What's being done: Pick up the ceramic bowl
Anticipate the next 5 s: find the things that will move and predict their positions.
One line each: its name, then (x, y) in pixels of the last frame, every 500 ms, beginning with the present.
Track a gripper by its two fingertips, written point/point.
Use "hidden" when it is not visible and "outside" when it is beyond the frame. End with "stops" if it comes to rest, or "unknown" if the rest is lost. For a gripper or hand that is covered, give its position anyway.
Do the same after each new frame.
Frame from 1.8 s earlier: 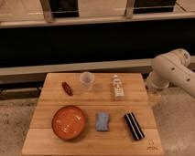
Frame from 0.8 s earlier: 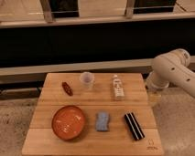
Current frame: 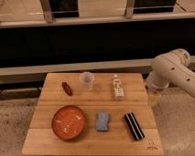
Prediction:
robot's right gripper: (150, 112)/(145, 90) (150, 112)/(145, 90) (145, 112)/(138, 90) (139, 113)/(130, 91) (131, 114)/(120, 92) (128, 114)/(114, 93) (125, 114)/(109, 95) (123, 113)/(105, 96) (121, 113)/(101, 98) (118, 113)/(98, 100) (116, 113)/(95, 102)

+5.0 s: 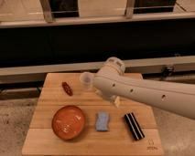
robot's right gripper: (116, 113)/(95, 102) (114, 113)/(92, 104) (110, 114)/(87, 107) (108, 113)/(84, 109) (106, 113)/(83, 110) (106, 112)/(82, 112) (105, 111)/(82, 113) (103, 110)/(81, 115) (101, 110)/(80, 117) (99, 111)/(79, 119) (97, 112)/(78, 120)

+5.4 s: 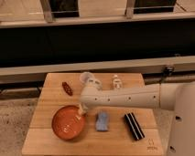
orange ceramic bowl: (69, 123) (69, 123) (69, 123) (71, 122) (74, 121) (74, 120) (74, 121) (74, 121) (74, 121) (75, 121) (76, 120)
robot's right gripper: (96, 113)/(77, 122) (96, 114)/(77, 123) (95, 115)/(77, 124) (91, 118)/(82, 123) (87, 120)/(85, 121) (87, 119)/(85, 121) (86, 119)/(84, 120) (87, 118)/(84, 120) (86, 117)/(84, 119) (86, 116)/(85, 118) (87, 116)/(86, 117)

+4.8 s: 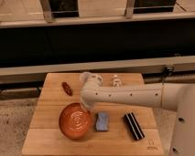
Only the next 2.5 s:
orange ceramic bowl: (75, 121) (77, 120) (77, 119) (78, 118) stops
robot's right gripper: (87, 117)/(85, 118) (87, 115)/(86, 116) (88, 114)/(86, 115) (88, 113)/(87, 115) stops

